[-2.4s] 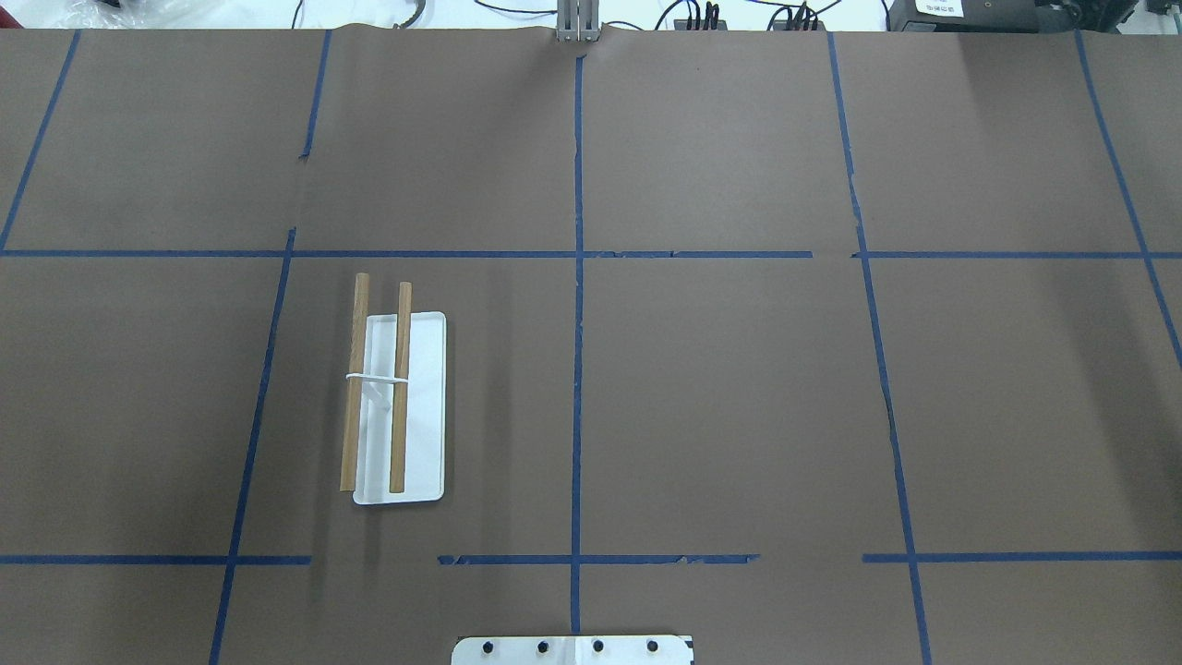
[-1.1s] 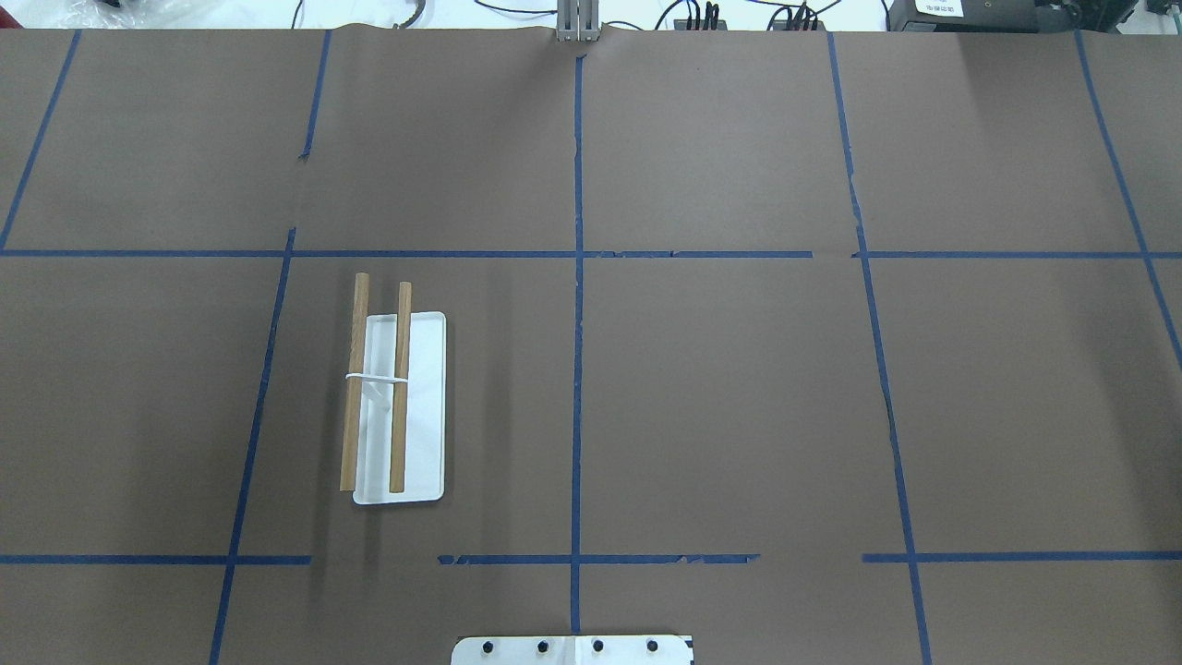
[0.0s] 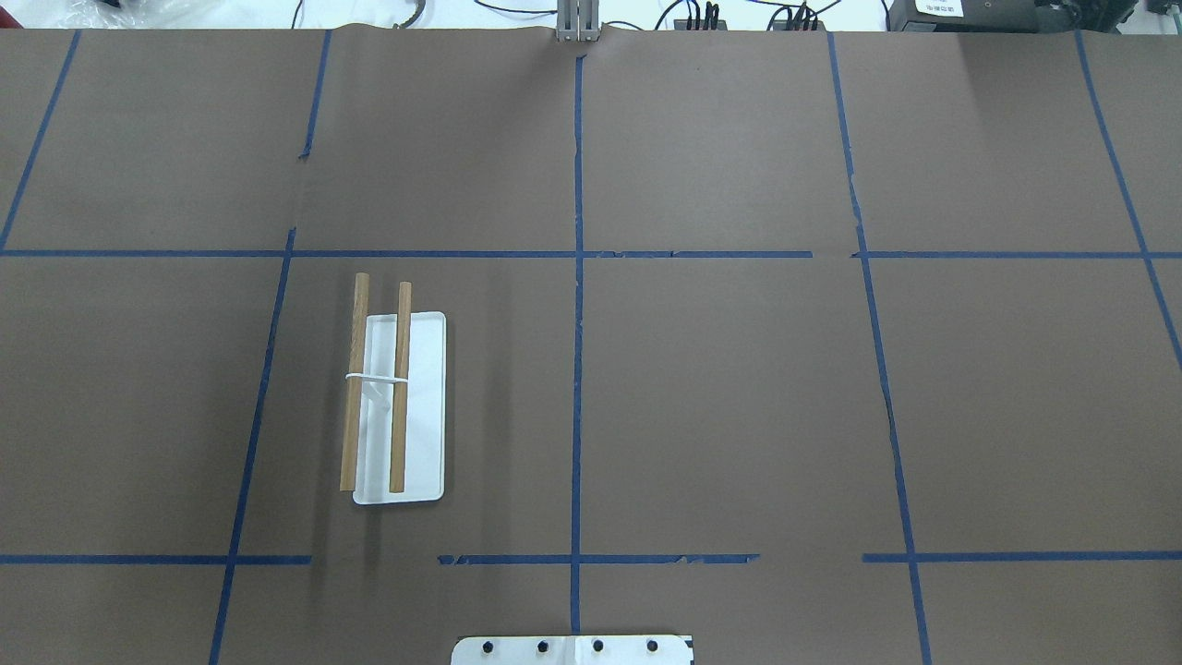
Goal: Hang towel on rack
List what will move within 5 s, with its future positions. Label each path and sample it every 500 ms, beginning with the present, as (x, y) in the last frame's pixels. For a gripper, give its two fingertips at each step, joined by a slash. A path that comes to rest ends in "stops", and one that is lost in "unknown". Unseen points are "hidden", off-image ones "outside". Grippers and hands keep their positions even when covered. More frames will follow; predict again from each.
purple towel: hidden hidden hidden hidden hidden hidden hidden (1060, 256) (865, 239) (700, 261) (600, 287)
robot's left gripper: outside outside outside outside outside outside outside outside (84, 132)/(143, 119) (314, 149)/(359, 105) (454, 206)/(489, 163)
robot's right gripper: outside outside outside outside outside outside outside (1148, 190)/(1148, 190) (915, 173)/(916, 173) (701, 201)/(701, 200) (604, 227)/(605, 226)

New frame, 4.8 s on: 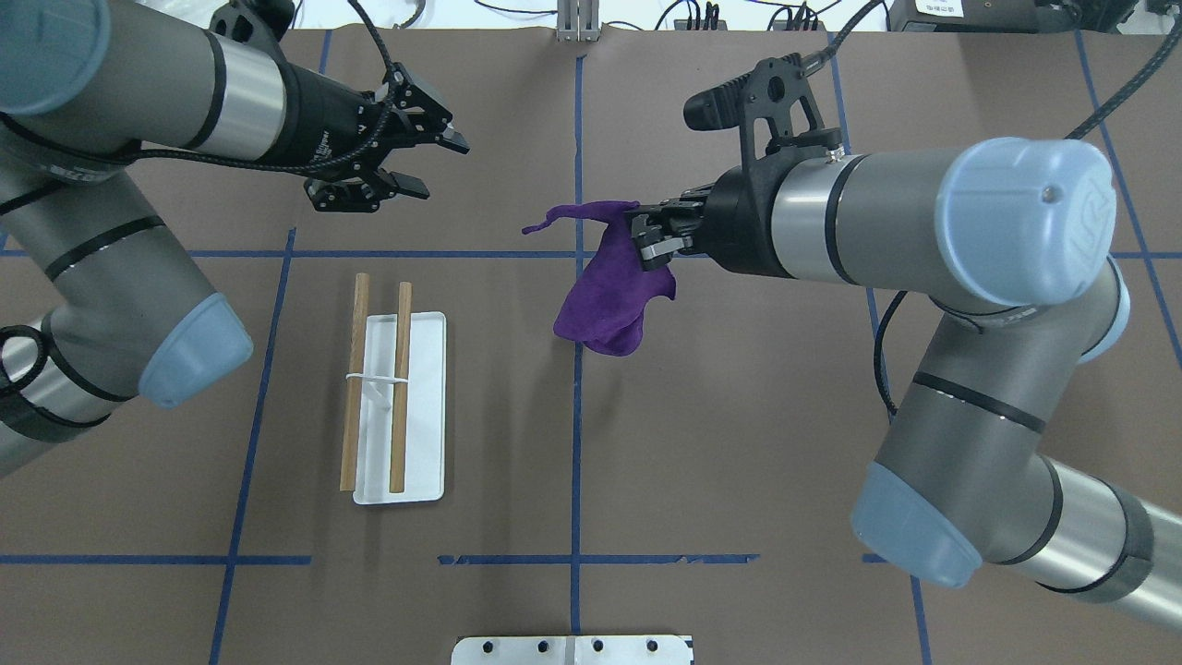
purple towel: (611, 283) (584, 294) (588, 294) (587, 298) (547, 304) (487, 322) (422, 347) (391, 357) (403, 360) stops
robot's left gripper: (420, 190)/(462, 143) (480, 229)/(514, 187) (509, 239)/(533, 209) (526, 222)/(527, 220) (521, 225)/(522, 224) (446, 271)/(447, 270) (290, 345)/(291, 344) (227, 375)/(232, 374) (151, 360)/(192, 372) outside outside
robot's right gripper: (631, 219)/(632, 218) (586, 233)/(586, 232) (581, 234)/(582, 234) (580, 237)/(581, 236) (588, 280)/(609, 272) (686, 299)/(760, 276) (827, 296)/(897, 264) (932, 285)/(1003, 253) (1039, 296)/(1119, 274) outside outside

